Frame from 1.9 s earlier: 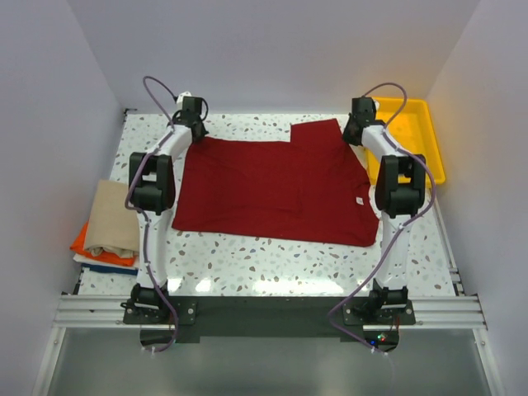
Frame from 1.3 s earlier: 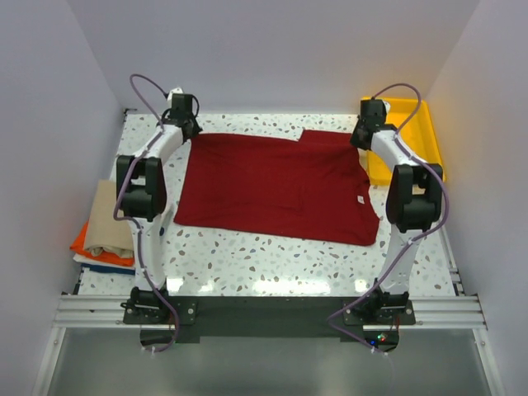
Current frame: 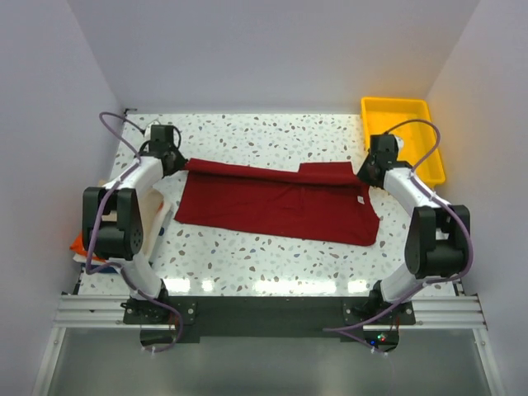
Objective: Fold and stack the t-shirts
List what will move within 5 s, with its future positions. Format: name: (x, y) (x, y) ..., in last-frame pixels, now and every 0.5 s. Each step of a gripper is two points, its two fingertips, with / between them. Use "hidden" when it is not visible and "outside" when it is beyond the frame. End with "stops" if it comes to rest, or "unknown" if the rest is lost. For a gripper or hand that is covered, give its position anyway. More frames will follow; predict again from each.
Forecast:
robot's left gripper: (180, 165)/(180, 165) (175, 178)/(184, 172) (201, 163)/(203, 161) (199, 162)/(200, 161) (194, 161)/(196, 159) (195, 161)/(197, 159) (195, 161)/(197, 160) (195, 162)/(197, 160) (195, 162)/(197, 160) (195, 162)/(197, 160) (195, 162)/(201, 157)
robot's right gripper: (364, 178)/(364, 178) (358, 184)/(368, 189) (348, 170)/(358, 175) (340, 174)/(350, 178) (337, 156)/(347, 161) (336, 158)/(345, 162) (332, 161)/(338, 163) (333, 157)/(334, 157) (333, 183)/(334, 183) (334, 212)/(335, 212) (330, 211)/(343, 214)

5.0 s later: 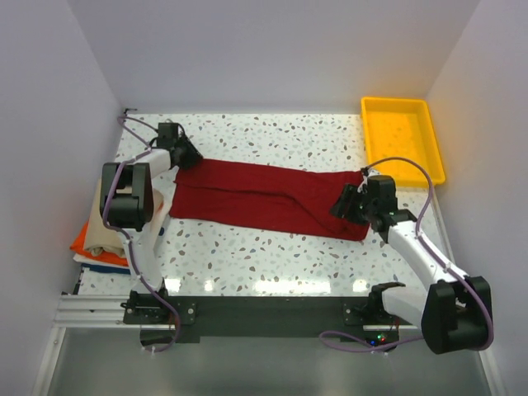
robot's left gripper: (195, 162)/(202, 157) (192, 151)/(202, 143) (192, 163)/(203, 156) (192, 165)/(202, 158) (192, 170)/(203, 163) (193, 175)/(204, 168) (194, 178)/(205, 172) stops
robot's right gripper: (330, 211)/(343, 214) (316, 195)/(326, 197) (309, 189)/(318, 191) (311, 191)/(311, 191) (304, 195)/(304, 195) (287, 210)/(290, 210) (294, 207)/(303, 207) (301, 198)/(304, 197) (294, 208)/(297, 208) (285, 215)/(287, 214) (279, 215)/(283, 215)

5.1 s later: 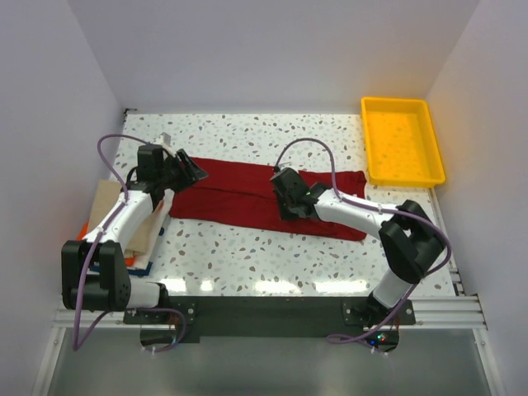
dark red t-shirt: (271, 199) (271, 199) (271, 199) (271, 200) (271, 195) (269, 188) (263, 194) (264, 193) (267, 195) (277, 202) (280, 204)
robot's left gripper: (195, 181)/(206, 174) (195, 181)/(206, 174) (195, 181)/(206, 174) (197, 182)/(208, 176) (220, 202)/(229, 199) (225, 209)/(231, 208) (260, 224)/(267, 224) (260, 207)/(272, 206) (245, 233)/(252, 235) (265, 251)/(271, 254) (279, 242)/(289, 244)
robot's right gripper: (283, 213)/(286, 213) (300, 207)/(304, 207) (287, 218)/(290, 217) (281, 220)/(287, 218) (319, 205)/(330, 206) (313, 195)/(324, 196) (300, 158)/(311, 158) (293, 151)/(313, 148) (295, 156)/(315, 157) (306, 152)/(326, 155) (301, 141)/(320, 143)

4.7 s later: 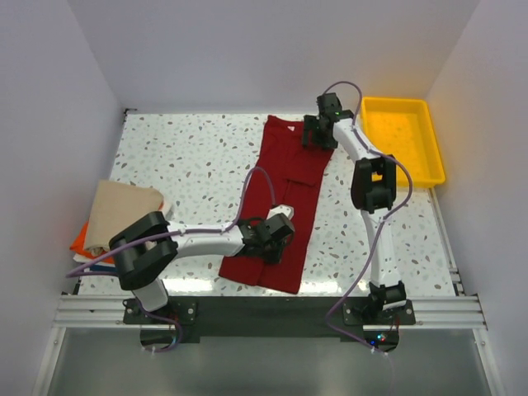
robot's left gripper: (272, 254)/(280, 257) (272, 194)/(284, 194) (245, 133)/(259, 132) (249, 125)/(264, 125) (259, 121)/(263, 122) (259, 114)/(259, 114) (251, 121)/(264, 121) (256, 125)/(265, 125) (262, 130)/(262, 130) (252, 116)/(252, 116) (237, 116)/(248, 114)
robot's right gripper: (305, 146)/(323, 148) (299, 139)/(320, 142) (290, 159)/(312, 161) (272, 223)/(289, 221) (267, 240)/(284, 236) (267, 247)/(283, 243) (272, 248)/(283, 245) (283, 254)/(293, 252) (289, 256)/(299, 254) (288, 254)/(298, 252) (274, 239)/(291, 236)

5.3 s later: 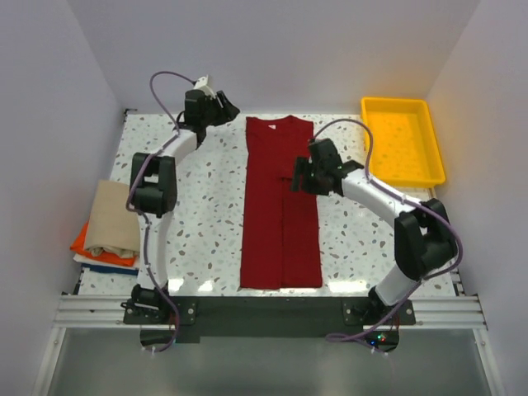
dark red t-shirt: (280, 203) (280, 203) (280, 198) (280, 197) (280, 197) (280, 197) (280, 197) (280, 200) (280, 195) (280, 182) (280, 175)
robot's left gripper: (228, 113)/(238, 110) (241, 167)/(246, 166) (239, 190)/(247, 187) (236, 233)/(245, 231) (239, 257)/(248, 257) (246, 272)/(252, 271) (249, 279)/(253, 278) (250, 282)/(250, 282) (250, 273)/(250, 273) (268, 217)/(268, 217) (262, 194)/(262, 194)
robot's right gripper: (290, 190)/(308, 192) (296, 160)/(303, 161) (287, 145)/(297, 149) (306, 167)/(317, 171) (319, 245)/(328, 248) (323, 269)/(332, 272) (317, 274)/(323, 276) (316, 279)/(316, 279) (313, 267)/(313, 267) (296, 216)/(296, 216) (299, 193)/(299, 193)

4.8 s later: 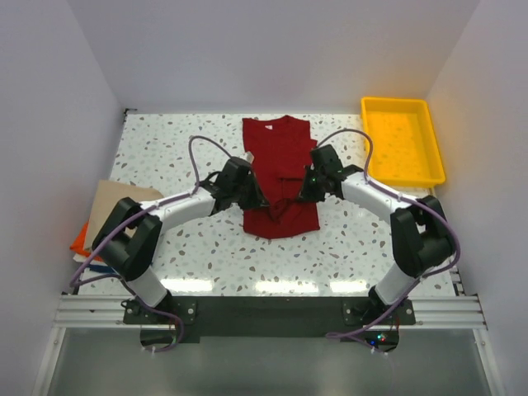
dark red t-shirt: (280, 177) (280, 172) (280, 170) (280, 169) stops
robot's left gripper: (268, 203)/(268, 203) (258, 183)/(258, 183) (256, 178)/(256, 178) (254, 174)/(254, 174) (253, 173)/(253, 173) (244, 158)/(249, 155) (270, 168)/(270, 168) (264, 168)/(264, 168) (249, 157)/(253, 155) (240, 180)/(249, 176) (238, 209)/(247, 206)
robot's right gripper: (297, 199)/(297, 199) (306, 186)/(306, 186) (307, 179)/(307, 179) (309, 178)/(309, 178) (310, 172)/(310, 172) (306, 163)/(315, 168) (292, 167)/(295, 168) (300, 166)/(303, 168) (309, 158)/(313, 162) (316, 165)/(325, 170) (311, 210)/(322, 214)

